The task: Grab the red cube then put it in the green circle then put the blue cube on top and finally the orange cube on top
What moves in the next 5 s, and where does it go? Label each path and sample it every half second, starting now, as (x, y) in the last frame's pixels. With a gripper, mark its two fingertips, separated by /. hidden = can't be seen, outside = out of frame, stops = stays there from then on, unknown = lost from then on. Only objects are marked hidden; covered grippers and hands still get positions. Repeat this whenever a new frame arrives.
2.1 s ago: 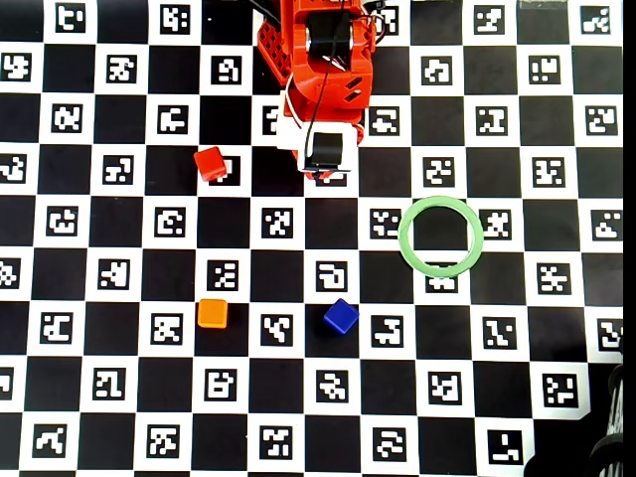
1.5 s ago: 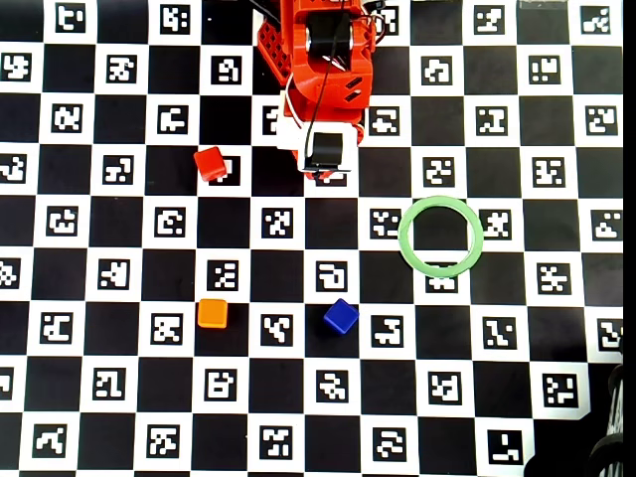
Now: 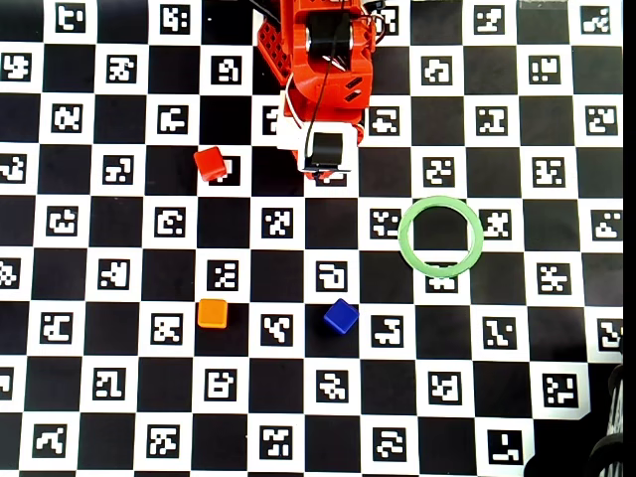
red robot gripper: (312, 177)/(322, 178) (312, 177)/(322, 179) (313, 178)/(323, 181) (311, 168)/(320, 173) (307, 142)/(311, 152) (255, 119)/(258, 178) (238, 126)/(238, 185) (220, 132)/(218, 193) (209, 138)/(205, 200) (210, 142)/(206, 207) (208, 145)/(204, 211)

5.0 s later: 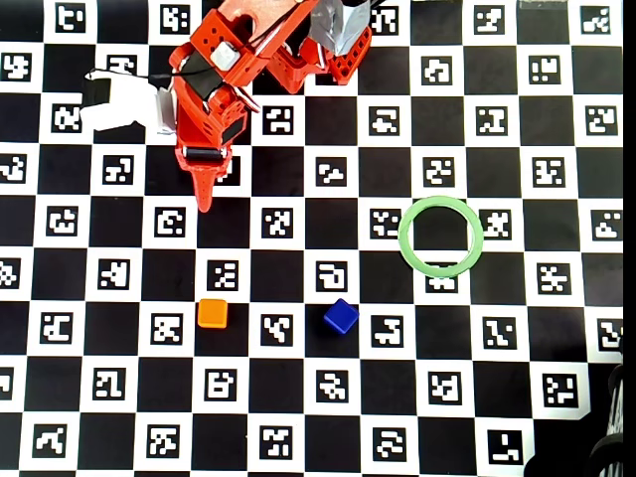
red robot gripper: (208, 145)/(204, 211) (208, 146)/(204, 211) (209, 147)/(210, 213) (209, 148)/(220, 216) (208, 148)/(225, 215) (207, 148)/(227, 214) (207, 148)/(222, 199) (208, 147)/(216, 176) (211, 143)/(219, 173) (249, 145)/(255, 177) (311, 163)/(311, 197)

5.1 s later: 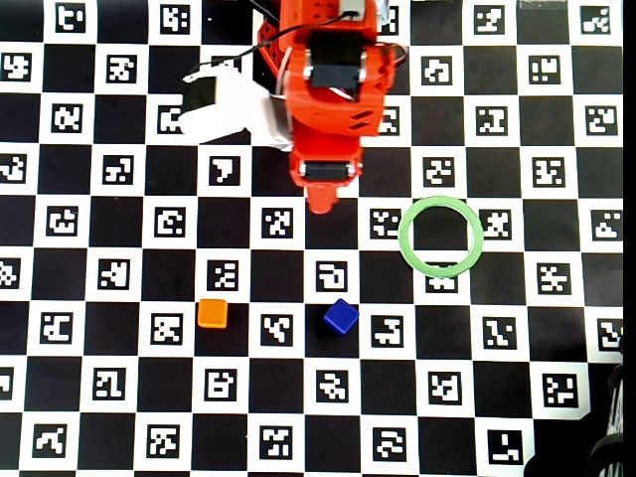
red robot gripper: (320, 166)/(319, 200) (405, 176)/(401, 210) (442, 189)/(438, 221) (466, 211)/(463, 243) (468, 217)/(465, 248) (458, 217)/(458, 248) (456, 218)/(457, 249) (454, 219)/(455, 250) (448, 221)/(449, 252) (440, 225)/(442, 255) (440, 226)/(442, 256)

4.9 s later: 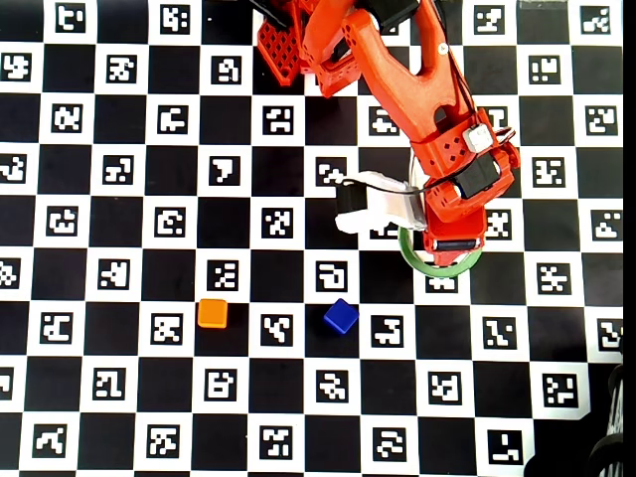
red robot gripper: (440, 227)/(442, 256) (437, 225)/(439, 254) (438, 225)/(440, 254) (438, 224)/(440, 254) (438, 223)/(440, 253) (439, 218)/(441, 252) (439, 216)/(441, 267) (441, 215)/(442, 273) (442, 214)/(442, 275) (450, 211)/(451, 271) (427, 232)/(423, 296)

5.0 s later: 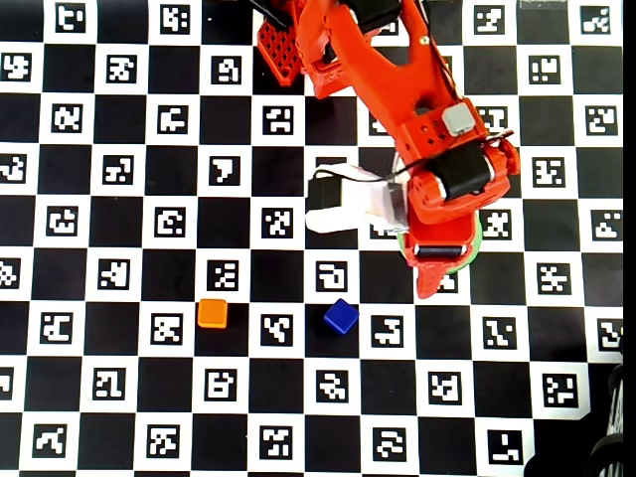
red robot gripper: (427, 232)/(423, 296) (406, 258)/(404, 323) (385, 284)/(385, 349) (362, 297)/(361, 361) (352, 302)/(352, 366) (349, 300)/(349, 364) (346, 304)/(345, 368) (345, 305)/(336, 368) (344, 304)/(325, 365) (344, 304)/(315, 363) (346, 303)/(308, 360)

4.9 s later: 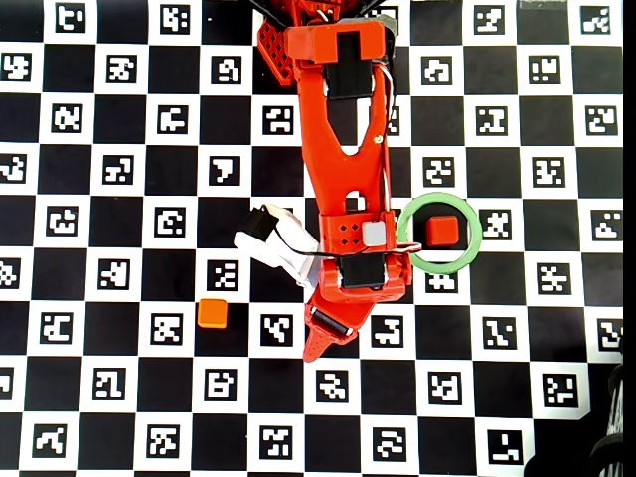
red robot gripper: (345, 303)/(307, 360) (353, 303)/(312, 360) (355, 306)/(315, 364) (350, 304)/(312, 362) (349, 303)/(320, 348) (349, 300)/(333, 327) (351, 283)/(337, 311) (358, 253)/(346, 283) (371, 235)/(363, 266) (400, 218)/(401, 250) (418, 208)/(423, 240)

